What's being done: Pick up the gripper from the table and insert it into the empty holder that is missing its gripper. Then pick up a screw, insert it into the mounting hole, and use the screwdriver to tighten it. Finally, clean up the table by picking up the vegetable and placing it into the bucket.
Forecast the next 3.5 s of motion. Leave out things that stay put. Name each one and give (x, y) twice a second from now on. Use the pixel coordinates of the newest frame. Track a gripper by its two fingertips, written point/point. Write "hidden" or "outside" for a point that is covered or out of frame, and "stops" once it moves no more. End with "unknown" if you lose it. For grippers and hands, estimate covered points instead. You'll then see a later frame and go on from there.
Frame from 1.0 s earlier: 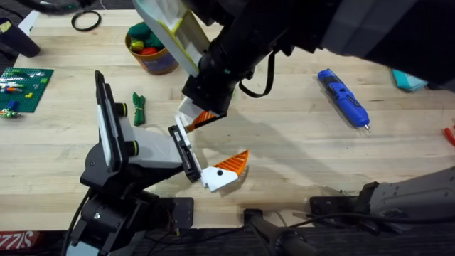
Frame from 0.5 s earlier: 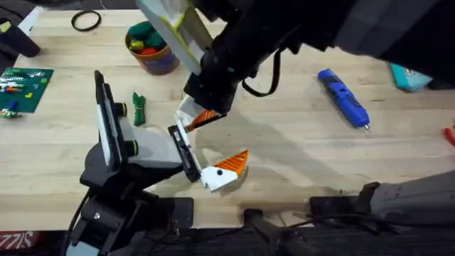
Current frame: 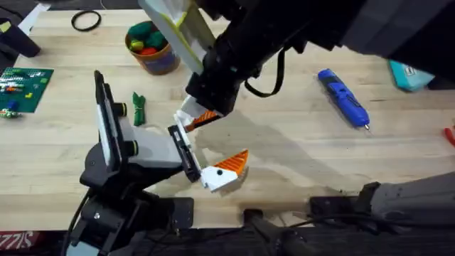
right gripper: (196, 100)/(201, 107) (190, 101)/(194, 106) (183, 99)/(187, 104) (181, 102)/(185, 107) (181, 107)/(185, 111) (182, 113)/(185, 117) (182, 118)/(185, 123) (182, 123)/(186, 128)

